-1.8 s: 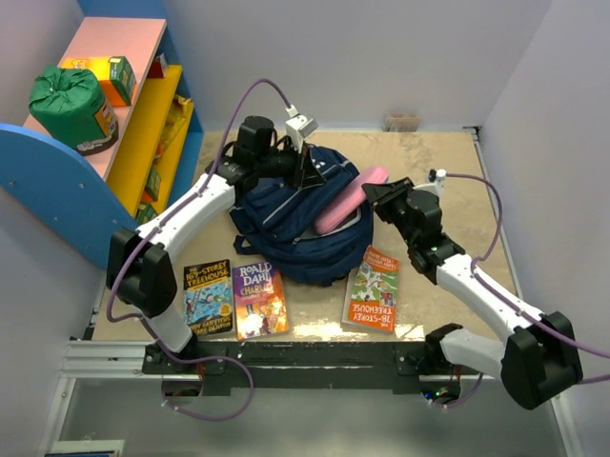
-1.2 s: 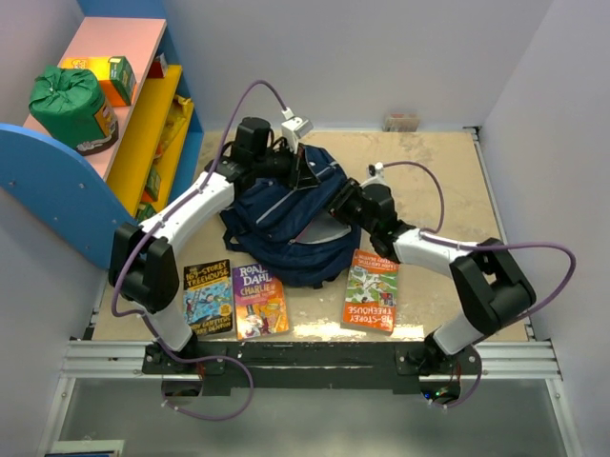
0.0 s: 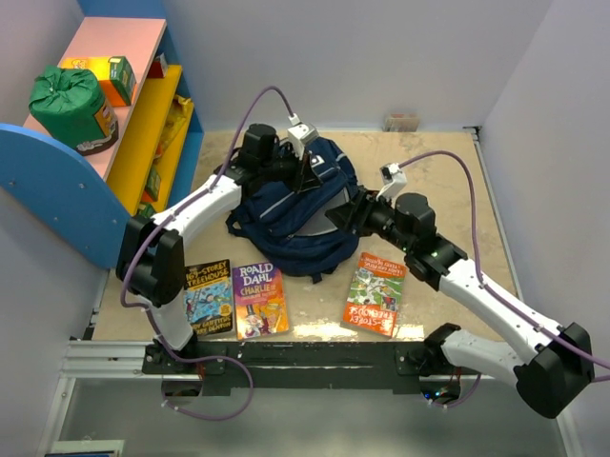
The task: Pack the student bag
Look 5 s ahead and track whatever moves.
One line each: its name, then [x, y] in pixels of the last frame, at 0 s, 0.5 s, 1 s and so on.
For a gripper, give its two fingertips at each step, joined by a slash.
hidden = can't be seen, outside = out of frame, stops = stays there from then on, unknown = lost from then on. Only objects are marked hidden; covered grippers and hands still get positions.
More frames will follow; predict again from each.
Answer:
navy blue backpack: [295, 207] [287, 196] [289, 196] [289, 195] [289, 193] [290, 192] [288, 192] [288, 189] [288, 185] [290, 187] [294, 189]
left gripper: [321, 183]/[317, 187] [323, 171]/[319, 175] [323, 170]/[319, 175] [321, 175]/[312, 186] [298, 199]/[283, 211] [292, 221]/[274, 231] [299, 226]/[280, 238] [306, 223]/[287, 233] [298, 216]/[286, 224] [298, 204]/[287, 212] [300, 198]/[291, 206]
right gripper: [326, 213]/[340, 228] [319, 238]/[321, 254] [291, 236]/[295, 249] [285, 233]/[289, 244] [287, 232]/[291, 242] [302, 238]/[305, 249] [318, 243]/[320, 254] [322, 248]/[323, 259] [320, 244]/[320, 256] [312, 227]/[311, 243] [311, 226]/[310, 240]

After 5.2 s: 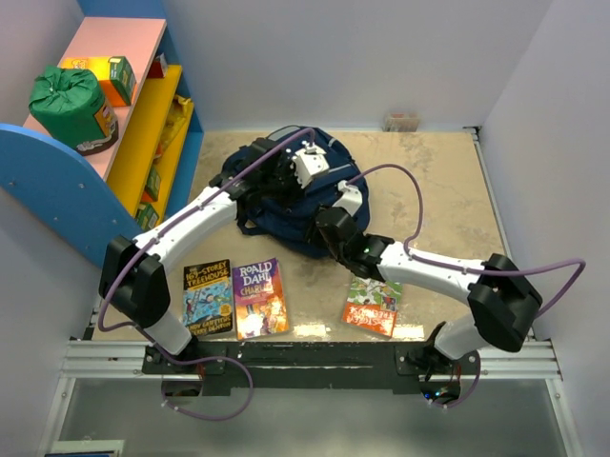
navy blue backpack: [296, 190] [301, 192] [305, 195] [306, 195] [306, 195] [305, 196] [302, 198] [298, 202] [306, 204] [313, 203] [313, 202]
left gripper: [301, 196]/[293, 204] [306, 198]/[298, 206] [311, 200]/[303, 207] [312, 200]/[304, 207] [312, 200]/[304, 207] [311, 201]/[303, 208] [305, 210]/[295, 217] [295, 216]/[282, 223] [288, 221]/[271, 228] [308, 220]/[287, 229] [337, 219]/[315, 229]
right gripper: [312, 228]/[311, 240] [308, 227]/[310, 238] [305, 228]/[308, 238] [305, 228]/[308, 238] [301, 227]/[305, 237] [302, 226]/[306, 235] [328, 226]/[331, 235] [340, 216]/[343, 225] [360, 207]/[361, 217] [367, 217]/[368, 227] [367, 223]/[368, 232]

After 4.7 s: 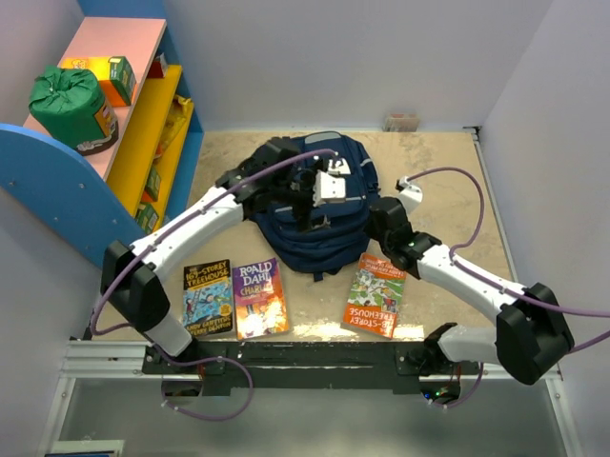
left gripper: [326, 222]/[304, 230] [346, 217]/[324, 227] [358, 218]/[337, 228] [359, 220]/[338, 229] [356, 219]/[334, 227] [351, 216]/[331, 224] [350, 217]/[332, 223] [349, 217]/[333, 223] [344, 222]/[328, 227] [333, 228]/[317, 230] [320, 234]/[305, 234]
right gripper: [367, 222]/[368, 231] [367, 224]/[369, 233] [367, 225]/[369, 235] [367, 226]/[369, 235] [368, 226]/[370, 236] [369, 227]/[371, 236] [370, 226]/[372, 236] [371, 226]/[373, 235] [372, 225]/[374, 235] [374, 222]/[375, 233] [379, 216]/[379, 226]

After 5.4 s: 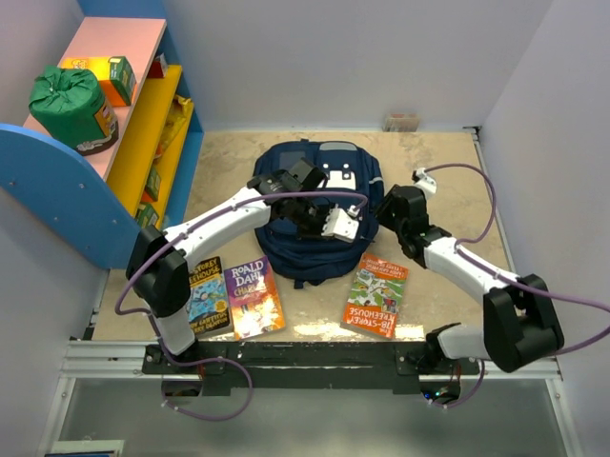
navy blue backpack: [317, 209] [316, 209] [315, 209] [314, 203] [302, 198] [289, 199] [289, 201] stops
left gripper: [319, 233]/[304, 233] [345, 244]/[326, 243] [348, 240]/[328, 240] [343, 231]/[329, 232] [316, 214]/[304, 216] [287, 203]/[276, 204] [286, 199]/[276, 202] [285, 197]/[275, 200] [284, 198]/[275, 201] [283, 202]/[274, 204] [286, 188]/[277, 190]
right gripper: [377, 209]/[378, 220] [379, 210]/[379, 222] [381, 209]/[382, 222] [383, 205]/[383, 221] [369, 208]/[375, 228] [342, 218]/[356, 239] [339, 220]/[349, 240] [338, 220]/[346, 238] [342, 208]/[349, 227] [344, 197]/[349, 214] [356, 187]/[356, 206]

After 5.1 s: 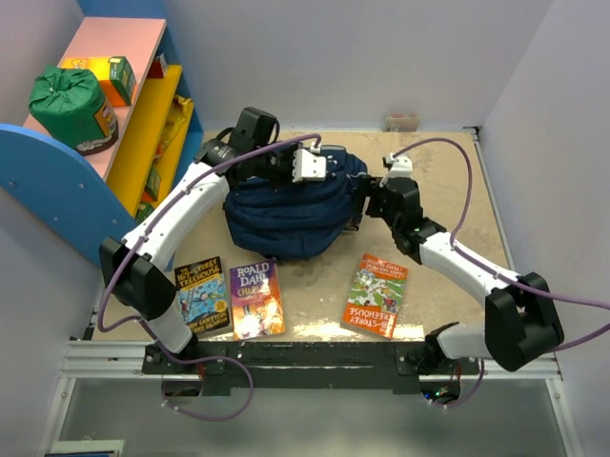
navy blue backpack: [294, 201] [294, 201] [292, 204] [289, 207] [288, 209] [286, 211] stops
left gripper: [288, 182]/[278, 185] [289, 181]/[279, 184] [288, 181]/[278, 184] [284, 181]/[275, 184] [280, 183]/[270, 186] [281, 189]/[272, 191] stops
right gripper: [361, 184]/[359, 204] [370, 196]/[363, 220] [360, 203]/[355, 226] [350, 213]/[346, 235] [352, 218]/[352, 241] [355, 219]/[356, 241] [351, 226]/[353, 244] [345, 226]/[348, 245] stops

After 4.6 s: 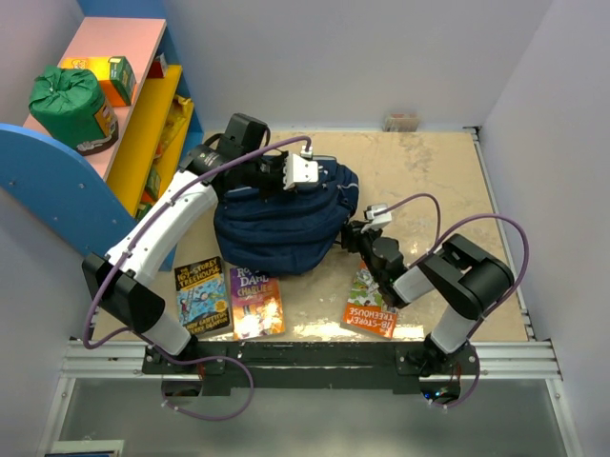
navy blue backpack: [284, 214] [286, 215] [294, 211] [303, 208] [312, 205] [320, 202] [319, 202] [314, 212] [314, 217] [315, 217] [318, 214]
left gripper: [280, 190]/[271, 193] [281, 192]/[272, 195] [287, 195]/[276, 199] [308, 196]/[298, 201] [330, 198]/[320, 203] [351, 199]/[341, 205] [349, 206]/[338, 212] [360, 220]/[346, 228] [309, 223]/[289, 228] [288, 226]/[267, 229] [286, 229]/[269, 231]
right gripper: [343, 227]/[345, 247] [347, 226]/[349, 248] [355, 221]/[356, 246] [355, 229]/[356, 253] [355, 237]/[356, 260] [354, 246]/[355, 267] [334, 262]/[336, 281] [321, 272]/[325, 292] [323, 276]/[327, 294] stops

